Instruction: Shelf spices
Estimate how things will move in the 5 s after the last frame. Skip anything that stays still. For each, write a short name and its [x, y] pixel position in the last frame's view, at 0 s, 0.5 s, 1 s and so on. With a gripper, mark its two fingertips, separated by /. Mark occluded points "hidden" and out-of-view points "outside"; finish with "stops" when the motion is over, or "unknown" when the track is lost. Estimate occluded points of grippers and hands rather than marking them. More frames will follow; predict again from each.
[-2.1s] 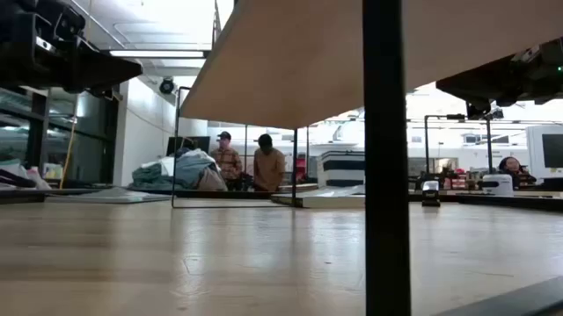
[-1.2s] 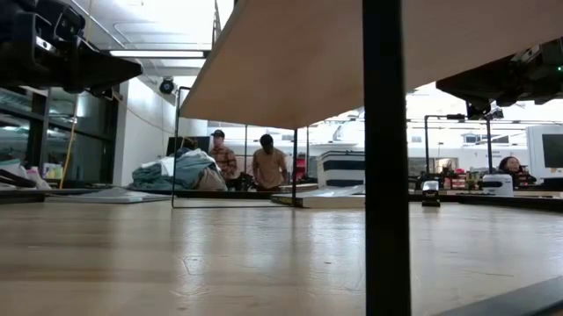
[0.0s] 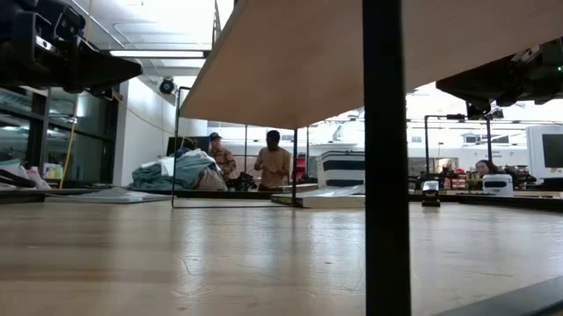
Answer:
wooden shelf with black metal frame: [343, 97] [343, 97] [343, 97] [343, 97] [343, 97] [343, 97] [342, 97] [336, 98] [325, 98] [315, 99] [300, 100]
robot's left gripper: [140, 68]/[140, 68] outside outside outside [193, 28]/[193, 28] [176, 38]/[176, 38] [197, 88]/[197, 88] [182, 115]/[182, 115] [158, 102]/[158, 102] [134, 97]/[134, 97] [117, 90]/[117, 90]
robot's right gripper: [436, 85]/[436, 85] [436, 85]/[436, 85] [436, 85]/[436, 85] outside outside outside outside outside [525, 52]/[525, 52] [486, 74]/[486, 74] [448, 89]/[448, 89]

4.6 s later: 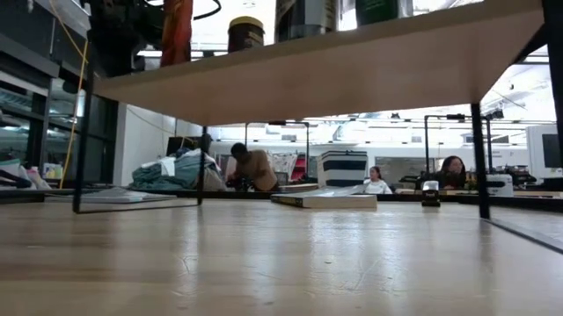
wooden shelf with black metal frame: [312, 99] [296, 101] [279, 103] stops
orange taco seasoning packet: [177, 26] [176, 22] [176, 18] [174, 18] [173, 18] [173, 18] [174, 15] hidden hidden [70, 4] [84, 25]
yellow-lidded chili onion jar: [245, 47] [236, 48] [226, 48] stops
tall metallic seasoning canister: [307, 4] [314, 12] [321, 19] stops
green rectangular spice tin: [380, 4] [381, 16] [382, 29] stops
robot's left gripper: [128, 96]/[128, 96] [114, 88]/[114, 88] [108, 87]/[108, 87] [116, 56]/[116, 56] outside outside [196, 40]/[180, 24] outside outside outside [68, 16]/[67, 15]
robot's right gripper: [475, 79]/[475, 79] [439, 92]/[439, 92] [413, 99]/[413, 99] [425, 56]/[425, 56] outside outside/[431, 8] outside/[438, 12] outside/[440, 6] outside outside [523, 23]/[519, 28]

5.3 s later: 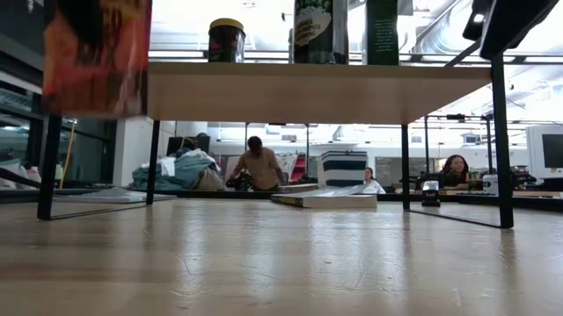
wooden shelf with black metal frame: [278, 104] [268, 110] [260, 118] [268, 126] stops
orange taco seasoning packet: [97, 46] [124, 88] [135, 101] [142, 82] [54, 93] [44, 120] [53, 152] stops
yellow-lidded chili onion jar: [226, 49] [224, 54] [219, 68] [229, 82] stops
tall metallic seasoning canister: [321, 21] [319, 32] [303, 51] [296, 63] stops
green rectangular spice tin: [381, 31] [373, 50] [350, 66] [340, 75] stops
robot's left gripper: [99, 52]/[98, 51] [126, 93]/[125, 93] [135, 106]/[134, 106] [139, 82]/[138, 82] [37, 73]/[35, 72] [57, 119]/[48, 118] [65, 139]/[36, 139] [76, 109]/[48, 103] [153, 10]/outside outside outside
robot's right gripper: [485, 61]/[485, 61] [435, 92]/[435, 92] [398, 99]/[398, 99] [396, 99]/[396, 99] [405, 87]/[405, 87] [398, 85]/[398, 85] [395, 84]/[395, 84] [392, 85]/[392, 85] [384, 6]/[384, 6] outside/[379, 8] [368, 51]/[362, 60]

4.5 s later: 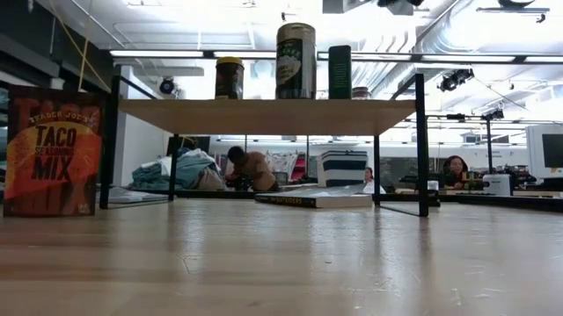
small glass saffron jar: [361, 97] [361, 97] [361, 97] [361, 97] [372, 75] hidden hidden [545, 197] [548, 196] [551, 195] [552, 195]
robot's left gripper: outside outside [195, 15]/outside [187, 39]/[194, 24] [190, 37]/[195, 23] [203, 29]/[210, 16] [203, 29]/[210, 16] [203, 30]/[210, 16] [208, 13]/outside [228, 14]/[230, 5] [235, 49]/[235, 42]
robot's right gripper: outside/[379, 8] [368, 51]/[362, 60] [360, 90]/[354, 95] [357, 106]/[353, 109] [371, 64]/[370, 68] outside [543, 161]/[540, 165] [537, 179]/[526, 182] outside/[541, 142] [440, 28]/[447, 54] [436, 23]/[441, 50]

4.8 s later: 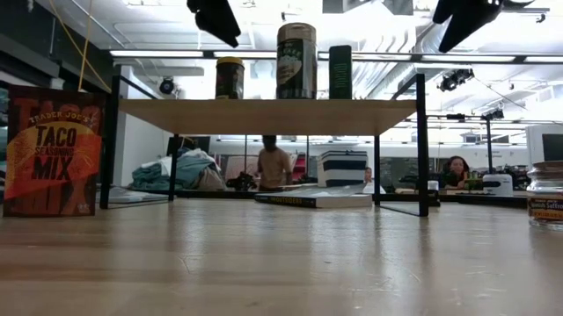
yellow-lidded chili onion jar: [229, 82] [230, 82] [231, 82] [232, 83] [164, 94] [96, 105] [28, 116] [23, 133] [18, 149] stops
robot's left gripper: [237, 45]/[238, 35] [234, 60]/[236, 50] [232, 71]/[233, 60] [234, 87]/[235, 77] [232, 73]/[232, 64] outside [65, 102]/[3, 90] [76, 130]/outside [153, 30]/[114, 1] [222, 22]/[229, 7] [233, 23]/[243, 10]
robot's right gripper: [437, 23]/[442, 51] [434, 21]/[439, 50] [422, 17]/[430, 46] [421, 16]/[430, 45] [419, 15]/[428, 45] [414, 10]/[424, 42] [415, 9]/[425, 42] [416, 9]/[425, 42] outside/[417, 34] [344, 8]/[354, 37] [368, 33]/[369, 35]

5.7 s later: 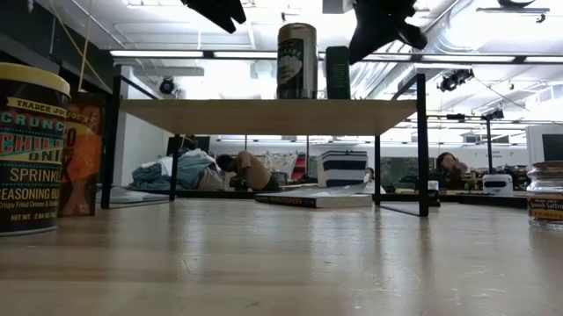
green rectangular spice tin: [337, 75] [330, 76] [330, 76] [330, 77] [329, 77] [330, 78] [338, 72] [385, 41] [503, 27] [529, 74] [508, 126]
robot's left gripper: [235, 31]/[244, 23] [233, 32]/[242, 24] [222, 43]/[226, 39] [222, 49]/[225, 46] [223, 49]/[225, 47] [222, 49]/[227, 46] [223, 49]/[227, 46] [221, 52]/[224, 48] [225, 53]/[233, 48] [250, 38]/[265, 27] [257, 19]/[272, 2]
robot's right gripper: [346, 63]/[346, 63] [343, 46]/[343, 46] outside/[335, 3] [317, 25]/[340, 49] [321, 61]/[349, 75] [322, 69]/[345, 80] [331, 70]/[340, 75] outside/[389, 0] outside [557, 34]/[551, 48] [493, 147]/[496, 154]

